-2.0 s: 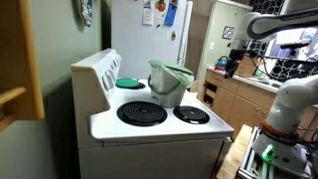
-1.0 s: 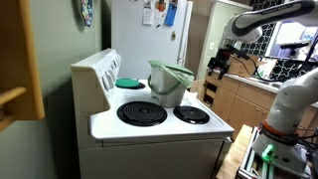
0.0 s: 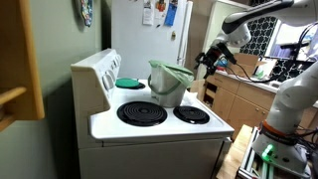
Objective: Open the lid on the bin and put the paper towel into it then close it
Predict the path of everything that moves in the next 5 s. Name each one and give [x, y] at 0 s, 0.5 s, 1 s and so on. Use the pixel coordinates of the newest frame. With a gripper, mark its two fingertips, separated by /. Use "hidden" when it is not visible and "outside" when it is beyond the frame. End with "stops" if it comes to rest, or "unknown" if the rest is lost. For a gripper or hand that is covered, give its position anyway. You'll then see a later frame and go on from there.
green bin lid: [172, 67] [172, 67] [172, 67] [172, 67] [171, 66] [171, 65] [171, 61] [170, 55] [169, 51] [168, 48] [168, 47]
gripper: [204, 79]/[195, 71] [197, 78]/[190, 68] [193, 76]/[186, 65] [187, 76]/[182, 64] [183, 75]/[179, 63] [184, 70]/[180, 57] [183, 61]/[181, 48] [180, 53]/[179, 38] [176, 41]/[176, 25] [173, 35]/[173, 17] [168, 34]/[168, 16]

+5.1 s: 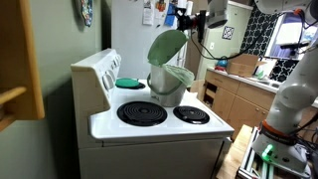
gripper: [169, 34]/[168, 16] [173, 40]/[170, 25] [173, 34]/[171, 17] [169, 27]/[169, 8] [169, 35]/[167, 18] [184, 45]/[180, 32] [200, 68]/[192, 62] [213, 86]/[203, 83] [208, 94]/[197, 90] [200, 98]/[189, 92] [197, 99]/[192, 97]

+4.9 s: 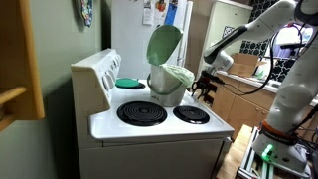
white paper towel: [189, 97] [190, 97] [191, 84] [187, 76] [182, 68] [178, 61] hidden hidden hidden hidden hidden
gripper: [198, 100]/[192, 97] [196, 96]/[196, 96] [194, 78]/[194, 78] [193, 50]/[192, 49] [188, 40]/[188, 39] [181, 53]/[181, 53] [182, 61]/[179, 56] [182, 59]/[178, 52] [187, 45]/[182, 34] [188, 34]/[184, 20] [179, 35]/[175, 20]

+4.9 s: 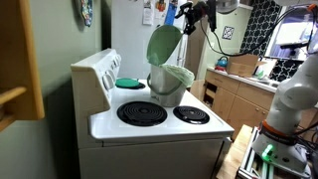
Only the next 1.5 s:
green bin lid: [164, 45] [164, 45] [168, 49] [170, 53]
gripper: [180, 35]/[176, 20] [175, 40]/[169, 26] [178, 43]/[172, 31] [185, 42]/[179, 33]

